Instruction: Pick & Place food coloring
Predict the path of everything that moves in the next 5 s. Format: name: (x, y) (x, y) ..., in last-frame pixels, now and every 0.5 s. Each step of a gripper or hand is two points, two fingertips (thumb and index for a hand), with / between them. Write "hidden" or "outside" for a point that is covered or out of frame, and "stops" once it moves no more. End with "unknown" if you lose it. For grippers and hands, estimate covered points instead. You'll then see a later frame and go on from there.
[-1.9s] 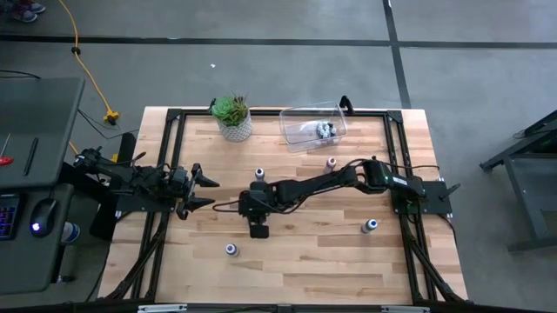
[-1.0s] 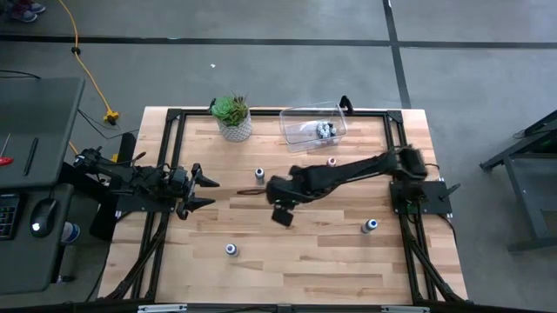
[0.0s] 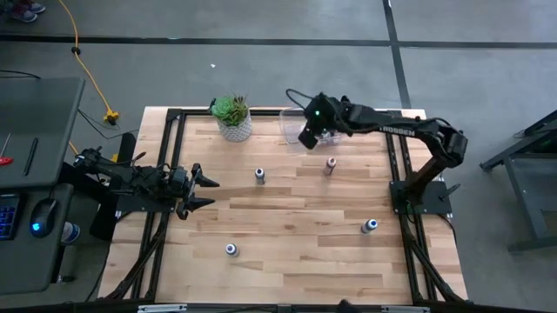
human hand: outside (325, 311)/(339, 310) (321, 311)/(335, 307) (322, 311)/(334, 305) (328, 311)/(336, 304) (333, 311)/(341, 306) (341, 311)/(350, 311) outside outside outside outside
robot's right gripper: (307, 124)/(308, 123) (309, 123)/(310, 122) (310, 122)/(312, 121) (313, 121)/(315, 120) (312, 122)/(316, 121) (309, 121)/(315, 118) (313, 117)/(320, 112) (329, 150)/(337, 143) (328, 162)/(339, 155) stops

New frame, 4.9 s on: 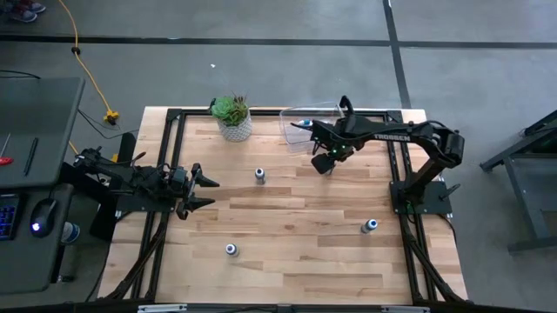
red food coloring bottle: (330, 166) (330, 166) (330, 166) hidden hidden hidden hidden hidden hidden (296, 125) (296, 126)
robot's right gripper: (328, 164)/(337, 159) (330, 164)/(336, 160) (328, 163)/(332, 160) (308, 136)/(312, 133) (301, 113)/(305, 110) (300, 113)/(304, 110) (293, 122)/(297, 119) stops

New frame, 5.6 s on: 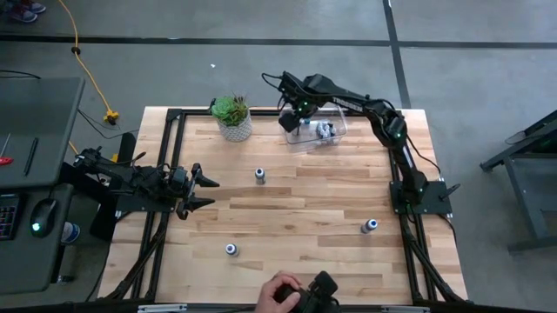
black food coloring bottle: (259, 176) (259, 176) (259, 176) (259, 176) (259, 176) (259, 176) (259, 176) (259, 176) (253, 170) (247, 153) hidden
human hand: (298, 295)/(299, 287) (308, 311)/(319, 310) outside outside outside outside outside outside outside outside outside
robot's right gripper: (294, 124)/(303, 116) (291, 113)/(299, 104) (285, 150)/(283, 137) (272, 165)/(269, 152) (266, 174)/(264, 162) (260, 178)/(259, 166) (259, 177)/(258, 168) (259, 174)/(259, 168) (255, 170)/(255, 165) (249, 154)/(249, 147) (258, 120)/(261, 113)

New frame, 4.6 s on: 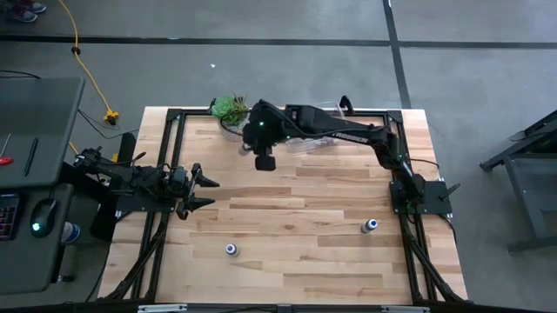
black food coloring bottle: (245, 149) hidden hidden hidden hidden hidden hidden (309, 125) stops
human hand: outside outside (312, 311)/(325, 310) (322, 309)/(330, 304) (320, 300)/(326, 297) (335, 308)/(340, 302) (332, 306)/(336, 300) (328, 303)/(332, 298) (328, 301)/(332, 296) (325, 310)/(335, 307) outside
robot's right gripper: (248, 148)/(248, 142) (266, 109)/(270, 103) (303, 89)/(309, 85) (313, 97)/(318, 94) (308, 110)/(313, 107) (312, 113)/(318, 111) (310, 118)/(315, 116) (307, 122)/(313, 120) (306, 119)/(314, 115) (304, 108)/(313, 100) (275, 102)/(282, 90)

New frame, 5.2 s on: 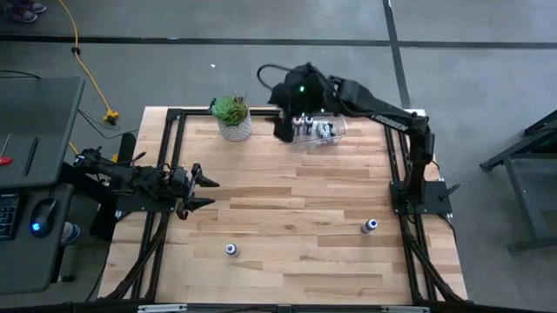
blue food coloring bottle: (232, 250) (232, 250) (232, 250) (232, 250) (232, 250) (232, 250) (232, 250) (232, 250) (231, 249) (231, 241) (231, 224)
robot's right gripper: (265, 117)/(269, 103) (257, 178)/(256, 161) (258, 232)/(254, 215) (234, 251)/(230, 235) (237, 251)/(233, 236) (232, 257)/(228, 243) (229, 255)/(227, 243) (230, 253)/(228, 246) (230, 252)/(229, 245) (228, 246)/(226, 239) (231, 232)/(229, 224)

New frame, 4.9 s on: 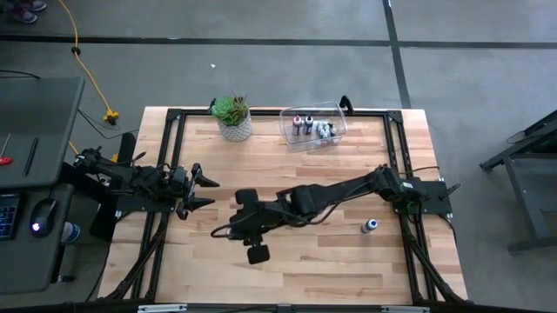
blue food coloring bottle: (231, 233) (231, 190) (267, 123) hidden hidden hidden hidden hidden hidden hidden hidden
robot's right gripper: (231, 236)/(230, 228) (230, 194)/(229, 185) (265, 129)/(266, 121) (300, 102)/(303, 96) (311, 98)/(315, 93) (310, 111)/(315, 108) (309, 122)/(314, 119) (311, 125)/(316, 122) (310, 126)/(315, 124) (308, 130)/(314, 127) (307, 131)/(315, 126)

